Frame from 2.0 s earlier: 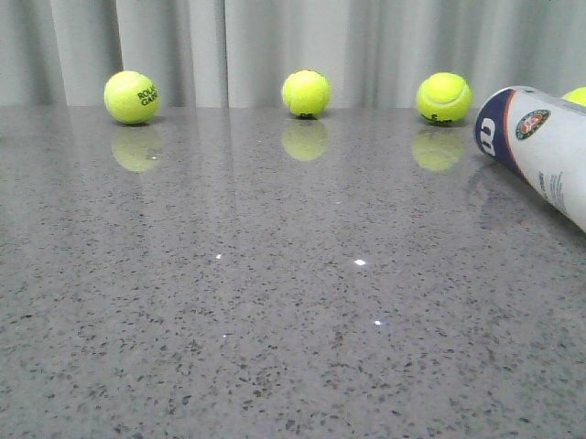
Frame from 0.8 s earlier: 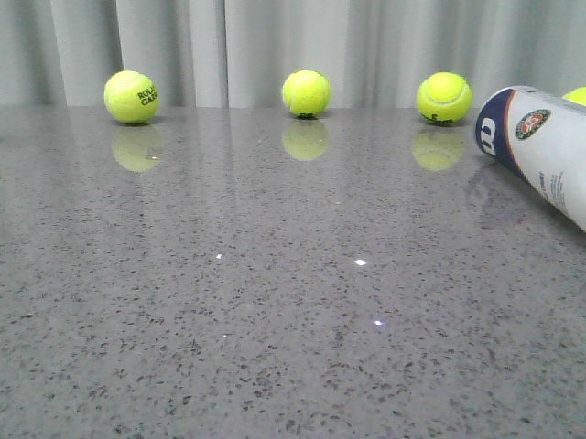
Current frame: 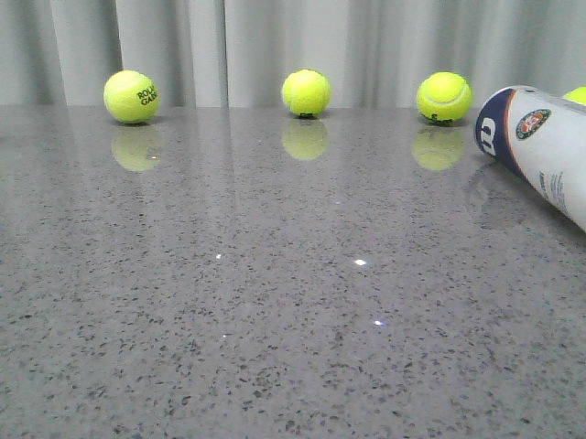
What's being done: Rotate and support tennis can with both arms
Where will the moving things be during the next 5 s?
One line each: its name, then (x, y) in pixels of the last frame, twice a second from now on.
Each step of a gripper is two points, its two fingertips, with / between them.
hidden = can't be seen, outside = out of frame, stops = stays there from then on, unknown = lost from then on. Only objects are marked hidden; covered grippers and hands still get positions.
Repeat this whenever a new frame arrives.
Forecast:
white and blue tennis can: (562, 155) (562, 155) (562, 155) (497, 96) (448, 91) (410, 120) (372, 149) (357, 161) stops
robot's right gripper: outside (537, 62)/outside (511, 150)/(584, 164) (466, 73)/(517, 78) (352, 100)/(352, 77) (327, 175)/(319, 147) (325, 177)/(317, 143) (356, 89)/(341, 61) (369, 35)/(369, 35) (377, 3)/(377, 3) (424, 25)/(424, 25)

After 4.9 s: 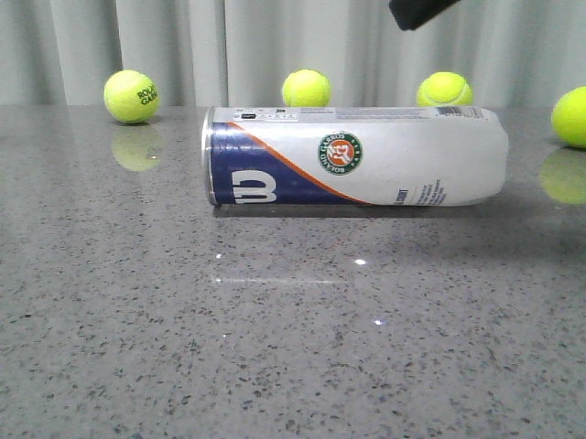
white and blue tennis can: (354, 156) (355, 158) (352, 150) (353, 155) (353, 153) (352, 151) (353, 153) (353, 152) (377, 145) (380, 134) (317, 52)
robot's left gripper: outside outside outside outside outside outside (63, 94)/(99, 34) (223, 145)/(257, 92) (291, 136)/(307, 100) (307, 101)/(309, 95) outside
robot's right gripper: (401, 1)/(401, 1) (544, 67)/(544, 67) outside outside stops

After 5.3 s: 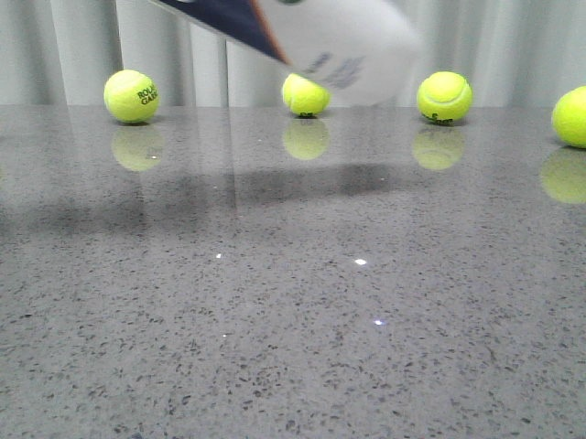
white and blue tennis can: (279, 4) (168, 0) (199, 35) (199, 62) (231, 69) (254, 71) stops

